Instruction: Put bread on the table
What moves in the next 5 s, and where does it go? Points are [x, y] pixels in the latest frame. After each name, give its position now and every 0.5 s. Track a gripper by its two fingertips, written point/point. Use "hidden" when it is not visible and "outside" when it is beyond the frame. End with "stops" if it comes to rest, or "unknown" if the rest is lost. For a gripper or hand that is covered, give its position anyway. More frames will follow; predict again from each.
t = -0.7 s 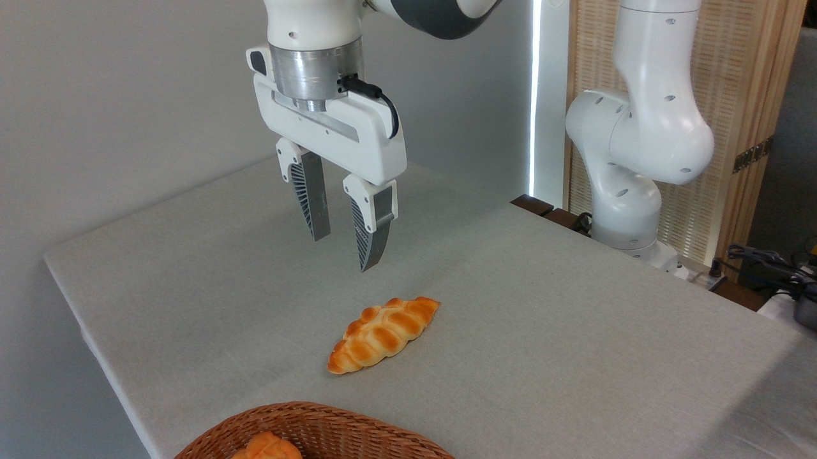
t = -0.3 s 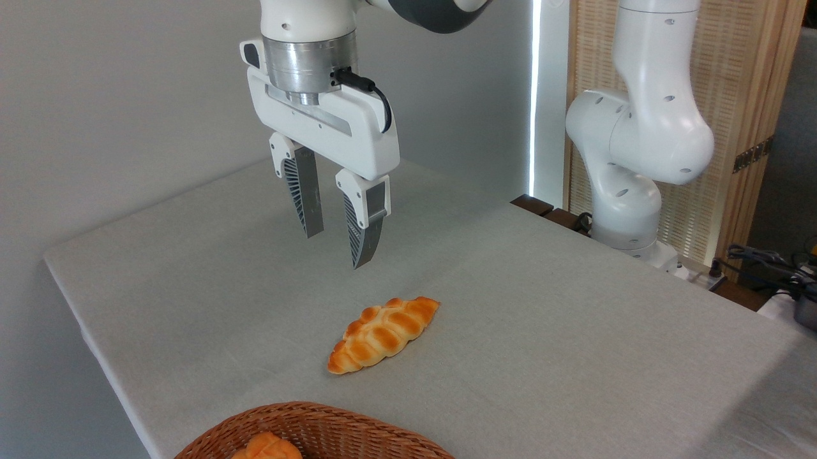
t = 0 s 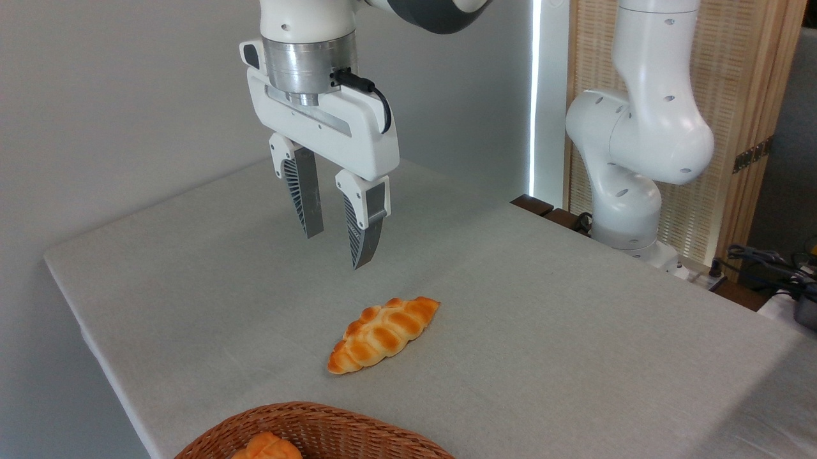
robot gripper: [311, 237]/[357, 269] [311, 237]/[357, 269] [311, 238]/[357, 270] [310, 239]/[355, 271] [307, 237]/[352, 269] [304, 234]/[348, 266] [266, 267]/[312, 303] [214, 337]/[264, 381] [221, 429]/[282, 456] [233, 455]/[296, 458] [239, 458]/[291, 458]

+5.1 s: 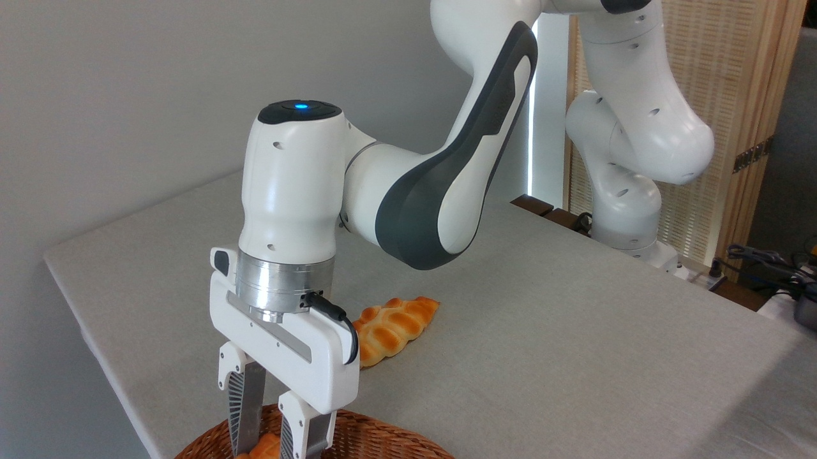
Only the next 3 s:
round knotted bread roll: [267, 458] [268, 458] [260, 413] [304, 368] [382, 346] [395, 357] [403, 363]
robot gripper: [240, 458]/[290, 458] [245, 458]/[285, 458] [242, 398]/[273, 415] [287, 347]/[314, 373] [350, 319]/[383, 345] [331, 305]/[374, 336] [319, 296]/[369, 331]

